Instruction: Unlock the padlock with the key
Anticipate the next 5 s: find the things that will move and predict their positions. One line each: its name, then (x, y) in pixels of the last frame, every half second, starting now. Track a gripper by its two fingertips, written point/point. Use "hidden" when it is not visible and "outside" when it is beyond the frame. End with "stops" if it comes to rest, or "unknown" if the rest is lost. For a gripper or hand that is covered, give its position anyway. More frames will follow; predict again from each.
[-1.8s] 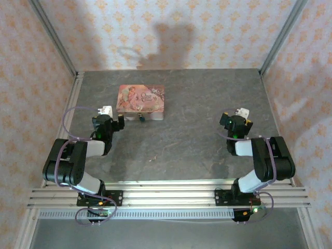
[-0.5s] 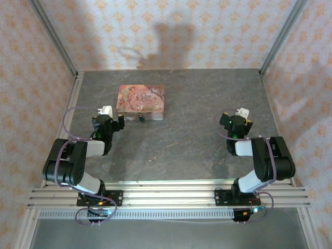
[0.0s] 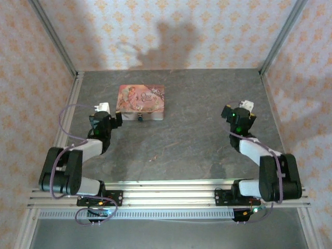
pink illustrated tin box: (141, 102) (141, 102) (158, 100) (174, 100) (177, 101) stops
small blue padlock: (140, 118) (141, 118) (156, 116) (169, 114) (173, 117) stops
robot's left gripper: (98, 115)/(116, 113) (98, 102)/(114, 95) (121, 110)/(130, 105) (151, 103)/(160, 101) (135, 99)/(149, 98) (139, 150)/(147, 151) (147, 155)/(153, 156) (153, 158)/(156, 158) stops
robot's right gripper: (230, 107)/(248, 114) (196, 103)/(211, 109) (167, 106)/(178, 110) (186, 113)/(195, 116) (191, 109)/(202, 114) (185, 132)/(196, 136) (184, 132)/(194, 135) (184, 132)/(194, 135) (184, 132)/(194, 135) (184, 134)/(192, 137) (181, 138)/(187, 141)

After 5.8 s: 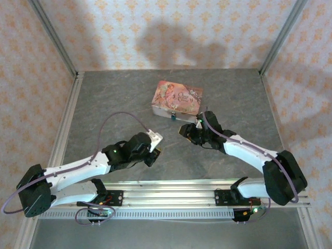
small silver keys on ring: hidden (165, 143) (167, 144) (168, 143) (167, 142) (168, 135) (168, 128) (166, 124) (166, 124) (164, 127) (162, 130)
robot's left gripper: (159, 151)/(159, 151) (163, 144)/(163, 144) (165, 147)/(165, 147) (165, 146)/(165, 146) (164, 146)/(164, 146) (146, 137)/(160, 144) (153, 133)/(162, 137) (161, 124)/(166, 127) (164, 124)/(166, 125) (165, 125)/(166, 125) (161, 126)/(161, 126)
robot's right gripper: (180, 132)/(184, 135) (169, 133)/(173, 135) (167, 137)/(172, 138) (166, 139)/(168, 140) (166, 140)/(167, 140) (176, 129)/(176, 129) (169, 121)/(170, 121) (168, 118)/(168, 118) (167, 119)/(167, 119) stops

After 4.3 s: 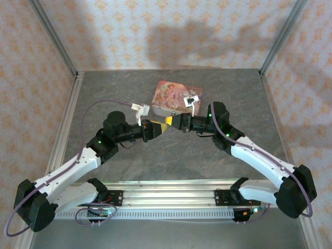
pink illustrated tin box: (177, 101) (177, 101) (177, 101) (177, 101) (177, 101) (176, 102) (174, 105) (171, 114) (170, 116) stops
small blue padlock: hidden hidden (173, 116) hidden hidden (173, 117) (174, 121) (169, 131) (169, 133) hidden hidden
small silver keys on ring: (165, 125) (163, 129) (161, 131) (159, 131) hidden hidden hidden hidden hidden (136, 132) (138, 140)
robot's left gripper: (165, 125)/(166, 126) (163, 126)/(163, 126) (161, 127)/(161, 127) (161, 128)/(161, 128) (150, 121)/(150, 121) (146, 91)/(146, 91) (150, 99)/(150, 99) (143, 115)/(143, 115) (131, 120)/(132, 120) (134, 132)/(134, 132) (136, 139)/(136, 139)
robot's right gripper: (166, 119)/(167, 119) (165, 120)/(168, 119) (164, 122)/(166, 122) (165, 121)/(168, 121) (178, 114)/(186, 115) (195, 98)/(205, 103) (189, 102)/(198, 106) (184, 116)/(194, 119) (187, 115)/(198, 119) (168, 138)/(179, 138) (163, 132)/(173, 133)

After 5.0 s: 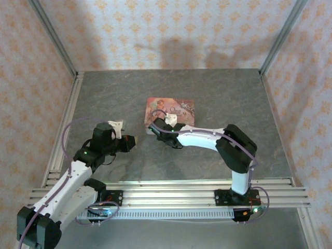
pink illustrated tin box: (170, 116) (169, 114) (169, 111) (168, 112) (166, 114) (164, 115) (163, 115) (163, 115) stops
small silver keys on ring: (138, 140) (138, 141) (138, 143) (142, 143) (147, 144) (153, 144) (153, 140) (153, 137) (153, 134) stops
robot's left gripper: (136, 139)/(136, 139) (136, 141)/(136, 141) (136, 142)/(136, 142) (139, 144)/(140, 144) (147, 147)/(147, 147) (152, 143)/(152, 143) (150, 138)/(150, 138) (151, 134)/(151, 134) stops
robot's right gripper: (163, 132)/(173, 133) (164, 131)/(171, 131) (167, 129)/(170, 129) (169, 130)/(172, 130) (163, 131)/(165, 131) (160, 131)/(162, 131) (161, 128)/(163, 129) (159, 127)/(161, 128) (159, 126)/(161, 127) (158, 126)/(160, 127) (158, 126)/(158, 126)

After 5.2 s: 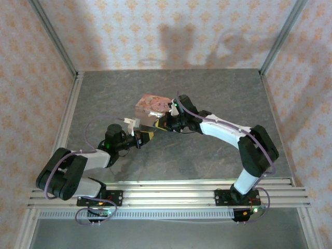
pink illustrated tin box: (160, 114) (161, 113) (164, 113) (170, 113) (170, 113) (169, 112) (169, 112) (168, 110) (168, 108) (167, 110) (166, 112)
small blue padlock: (156, 125) (157, 125) (159, 127) (167, 132) hidden hidden hidden hidden hidden hidden hidden
small silver keys on ring: (154, 133) (154, 134) (153, 134) (148, 137) (145, 141) (142, 144) (141, 145) (141, 145) (142, 144) (144, 141) (150, 137)
robot's left gripper: (152, 134)/(152, 134) (153, 132)/(153, 132) (151, 133)/(151, 133) (147, 137)/(147, 137) (144, 140)/(144, 140) (140, 143)/(140, 143) (139, 145)/(139, 145) (140, 144)/(140, 144) (140, 145)/(140, 145) (141, 142)/(141, 142) (149, 136)/(149, 136)
robot's right gripper: (158, 126)/(158, 126) (158, 126)/(158, 127) (160, 128)/(160, 128) (169, 134)/(169, 134) (168, 133)/(177, 133) (166, 131)/(176, 131) (164, 128)/(173, 128) (165, 127)/(171, 127) (166, 125)/(169, 125) (164, 127)/(166, 127) (163, 126)/(165, 127)

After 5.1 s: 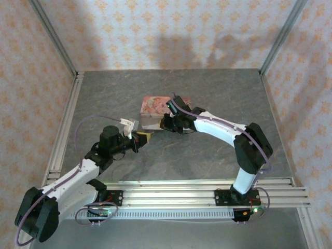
small silver keys on ring: (151, 136) (153, 135) (153, 133) (153, 131) (154, 130) (154, 129) (154, 129) (154, 129) (156, 128) (156, 131) (156, 132)
robot's left gripper: (149, 135)/(149, 135) (151, 135)/(152, 135) (150, 131)/(150, 131) (152, 132)/(152, 132) (153, 130)/(153, 130) (152, 128)/(152, 128) (152, 128)/(152, 128) (152, 126)/(152, 126) (154, 127)/(154, 127) (155, 129)/(155, 129) (155, 130)/(155, 130)
robot's right gripper: (162, 126)/(164, 127) (162, 124)/(164, 125) (160, 125)/(161, 126) (158, 123)/(160, 124) (158, 122)/(160, 124) (157, 122)/(159, 123) (157, 122)/(159, 123) (157, 121)/(159, 122) (158, 121)/(160, 122) (159, 123)/(161, 124) (160, 124)/(162, 125)

